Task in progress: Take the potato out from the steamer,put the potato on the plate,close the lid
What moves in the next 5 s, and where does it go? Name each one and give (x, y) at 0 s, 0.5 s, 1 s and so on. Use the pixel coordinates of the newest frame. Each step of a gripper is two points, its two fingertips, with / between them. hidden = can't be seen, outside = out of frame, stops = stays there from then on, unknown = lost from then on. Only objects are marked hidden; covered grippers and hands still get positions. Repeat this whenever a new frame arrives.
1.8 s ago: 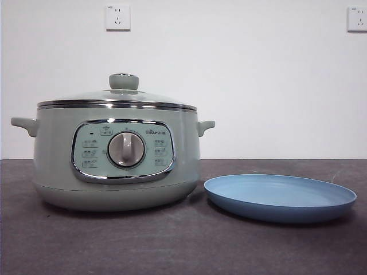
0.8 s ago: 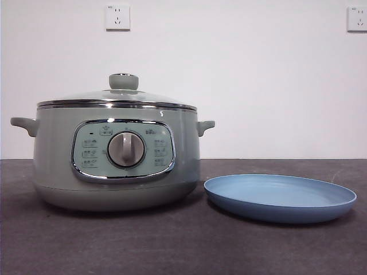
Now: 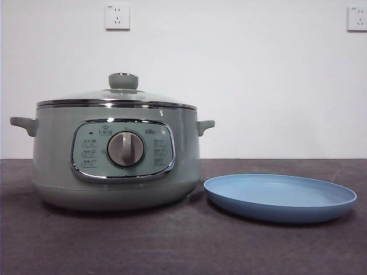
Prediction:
glass lid with green knob: (118, 96) (118, 96) (118, 96) (118, 96) (117, 96) (116, 95) (107, 72) hidden hidden hidden hidden
left gripper: outside outside (97, 21)/(136, 0) (103, 63)/(143, 47) (108, 87)/(144, 80) (110, 87)/(140, 86) (97, 60)/(131, 60) outside outside outside outside
right gripper: outside outside outside outside outside outside outside outside (143, 0)/(183, 30) (115, 59)/(161, 77) (102, 132)/(148, 138)

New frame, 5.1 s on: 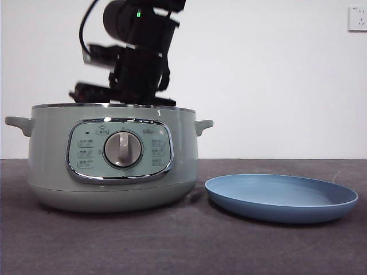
glass lid with green knob: hidden hidden hidden hidden hidden hidden hidden (113, 22) (112, 67) (106, 92) (116, 94)
orange-brown potato: hidden hidden hidden (294, 107) (304, 162) (309, 183) stops
left gripper: outside outside outside outside outside outside outside outside outside (102, 82)/(133, 85) (111, 84)/(141, 85)
right gripper: (100, 146)/(146, 150) (155, 56)/(192, 53) outside (267, 117)/(304, 106) (276, 168)/(313, 158) (280, 188)/(317, 178) (270, 161)/(322, 163) (290, 25)/(340, 39) (299, 21)/(350, 36) (304, 19)/(356, 34) (305, 21)/(358, 35)

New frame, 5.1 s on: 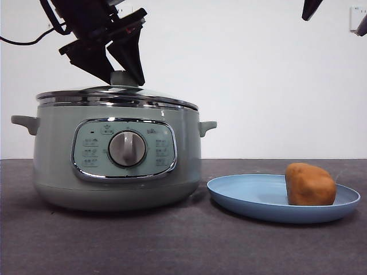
right gripper: (306, 21)/(358, 36) (305, 19)/(355, 35) (300, 4)/(337, 31) outside outside outside outside outside outside outside outside

